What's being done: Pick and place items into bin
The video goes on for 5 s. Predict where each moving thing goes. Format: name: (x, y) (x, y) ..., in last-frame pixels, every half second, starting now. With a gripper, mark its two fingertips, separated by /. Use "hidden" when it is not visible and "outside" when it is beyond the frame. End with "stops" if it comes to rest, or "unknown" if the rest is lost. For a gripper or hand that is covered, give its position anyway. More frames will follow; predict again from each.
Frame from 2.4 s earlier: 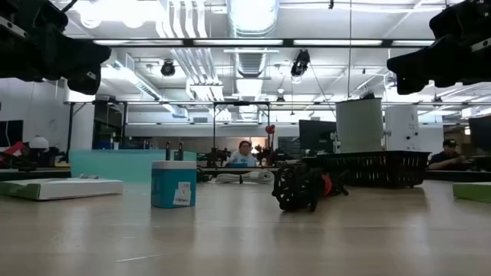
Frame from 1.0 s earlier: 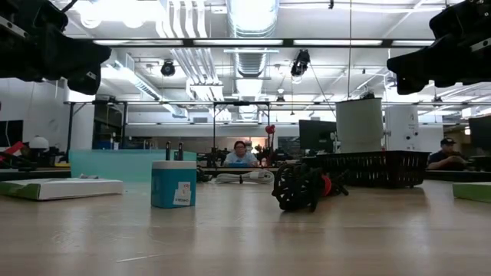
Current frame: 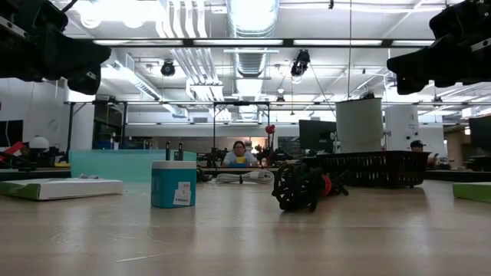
robot's left gripper: (110, 62)/(110, 62) (110, 62)/(110, 62) (110, 62)/(110, 62) (110, 62)/(110, 62) (110, 62)/(110, 62) (110, 62)/(110, 62) (110, 62)/(110, 62) (110, 62)/(110, 62) (112, 41)/(112, 41) (114, 42)/(114, 42) (138, 39)/(138, 39)
robot's right gripper: (386, 65)/(386, 65) (386, 65)/(386, 65) (386, 65)/(386, 65) (386, 65)/(386, 65) (386, 65)/(386, 65) (386, 65)/(386, 65) (386, 65)/(386, 65) (386, 65)/(386, 65) (386, 64)/(386, 64) (386, 65)/(386, 65) (380, 54)/(380, 54)

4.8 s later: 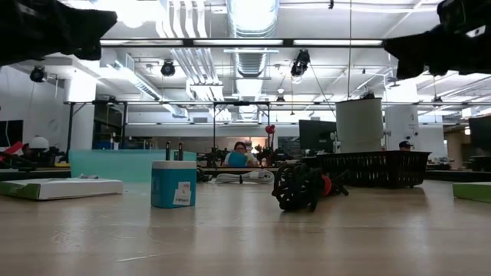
robot's left gripper: (126, 27)/(126, 27) (161, 42)/(159, 41) (190, 44)/(192, 44) (190, 44)/(192, 45) stops
robot's right gripper: (382, 46)/(382, 46) (372, 58)/(367, 61) (365, 67)/(358, 70) (330, 95)/(324, 95) (342, 120)/(327, 119) (354, 165)/(337, 159) (349, 171)/(336, 165) (354, 176)/(342, 171) (346, 168)/(335, 163) (334, 190)/(316, 180) (332, 186)/(316, 178)

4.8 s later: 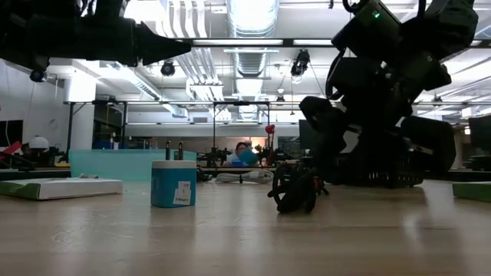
black cable bundle with red tie: (300, 188) (300, 188) (300, 188) (299, 188) (298, 188) (293, 187) (267, 148) (242, 109) (245, 83) (238, 67) (238, 67)
robot's left gripper: (189, 47)/(191, 48) (189, 47)/(191, 48) (189, 47)/(191, 48) (189, 47)/(191, 48) (189, 47)/(191, 48) (189, 47)/(191, 48) (189, 47)/(191, 48) (189, 47)/(191, 48) (189, 50)/(191, 51) (191, 41)/(191, 41) (203, 49)/(203, 51)
robot's right gripper: (330, 183)/(313, 174) (326, 182)/(313, 174) (325, 178)/(308, 169) (323, 184)/(297, 170) (312, 195)/(292, 180) (309, 194)/(301, 188) (290, 160)/(289, 160) (268, 121)/(268, 120) (267, 94)/(267, 94) (260, 82)/(260, 82) (259, 83)/(260, 82)

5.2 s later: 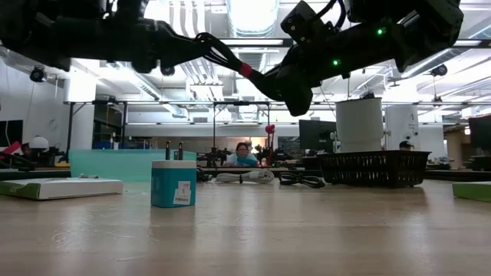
black cable bundle with red tie: (238, 67) (238, 67) (237, 69) (237, 71) (232, 77) (231, 75) (212, 81) (197, 91) (188, 97) (181, 104) (175, 109)
robot's left gripper: (212, 48)/(213, 51) (224, 52)/(225, 56) (224, 54)/(224, 55) (223, 57)/(223, 57) (218, 63)/(218, 63) (217, 60)/(217, 61) (199, 69)/(200, 69) (187, 74)/(188, 74) (178, 81)/(179, 82) (174, 88)/(174, 89) (171, 95)/(171, 96)
robot's right gripper: (259, 83)/(260, 82) (259, 83)/(260, 83) (259, 84)/(260, 83) (263, 87)/(267, 81) (286, 107)/(289, 100) (291, 114)/(293, 109) stops

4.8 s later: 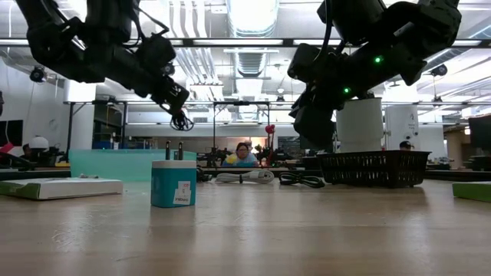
black cable bundle with red tie: (176, 108) (173, 111) (173, 114) (168, 126) (157, 133) (144, 137) (133, 139) (122, 142) (114, 143) (113, 144) (111, 149)
robot's left gripper: (172, 93)/(173, 93) (170, 97)/(170, 97) (168, 98)/(168, 99) (163, 107)/(164, 108) (155, 109)/(156, 110) (137, 115)/(138, 115) (123, 117)/(123, 117) (120, 118)/(120, 118) (115, 117)/(115, 117) (115, 119)/(116, 120) (115, 122)/(116, 122)

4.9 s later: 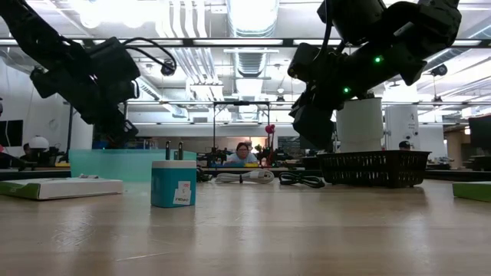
black cable bundle with red tie: (111, 149) (111, 149) (115, 148) (130, 144) (158, 157) (166, 163) stops
robot's left gripper: (115, 122)/(116, 123) (115, 122)/(116, 122) (115, 118)/(119, 123) (133, 107)/(142, 113) (142, 105)/(151, 111) (142, 105)/(151, 111) (166, 108)/(173, 113) (180, 106)/(185, 110) (183, 105)/(190, 106) (180, 127)/(188, 129) (178, 142)/(185, 145)

